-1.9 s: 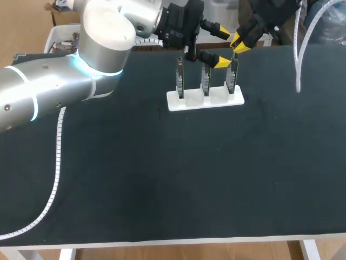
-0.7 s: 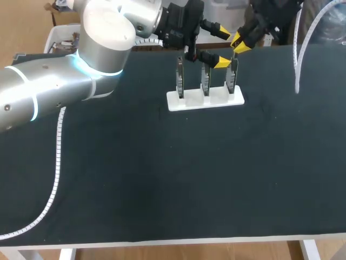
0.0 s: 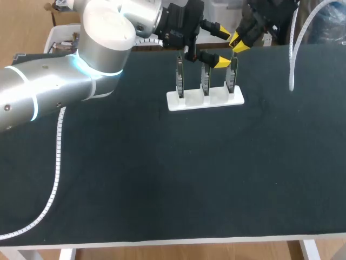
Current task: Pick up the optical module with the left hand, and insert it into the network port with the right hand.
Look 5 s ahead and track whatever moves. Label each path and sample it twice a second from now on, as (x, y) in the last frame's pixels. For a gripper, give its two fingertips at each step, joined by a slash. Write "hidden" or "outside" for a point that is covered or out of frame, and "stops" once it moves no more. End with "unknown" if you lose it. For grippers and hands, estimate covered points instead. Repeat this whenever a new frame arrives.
robot's right gripper: (234, 49)/(232, 46) (234, 51)/(232, 48) (234, 55)/(229, 47) (237, 62)/(225, 41) (238, 58)/(225, 36) (244, 54)/(230, 31) (244, 55)/(231, 32) stops

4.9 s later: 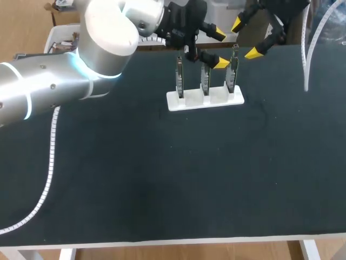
robot's right gripper: (246, 56)/(233, 32) (246, 56)/(233, 32) (247, 53)/(235, 28) (249, 54)/(236, 28) (247, 49)/(239, 33) (243, 41)/(243, 41) (241, 43)/(241, 43) (240, 46)/(240, 46) (239, 45)/(239, 45) (236, 43)/(236, 43) (236, 45)/(236, 45)

